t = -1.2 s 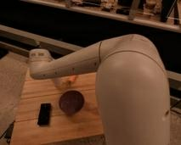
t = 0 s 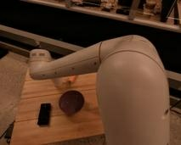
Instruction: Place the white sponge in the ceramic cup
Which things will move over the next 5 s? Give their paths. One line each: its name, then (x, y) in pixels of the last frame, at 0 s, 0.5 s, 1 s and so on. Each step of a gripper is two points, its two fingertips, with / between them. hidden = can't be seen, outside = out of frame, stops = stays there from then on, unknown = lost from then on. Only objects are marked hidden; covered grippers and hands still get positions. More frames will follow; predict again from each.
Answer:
white sponge: (60, 81) (60, 81) (60, 81) (59, 80) (59, 80) (62, 78) (63, 78) stops
robot's right gripper: (51, 71)/(53, 71) (52, 72)/(53, 72) (52, 74)/(53, 73) (52, 75)/(53, 75) (51, 76)/(52, 76) (51, 77)/(52, 77) (51, 77)/(52, 76) (50, 75)/(51, 74) (50, 74)/(51, 73) stops

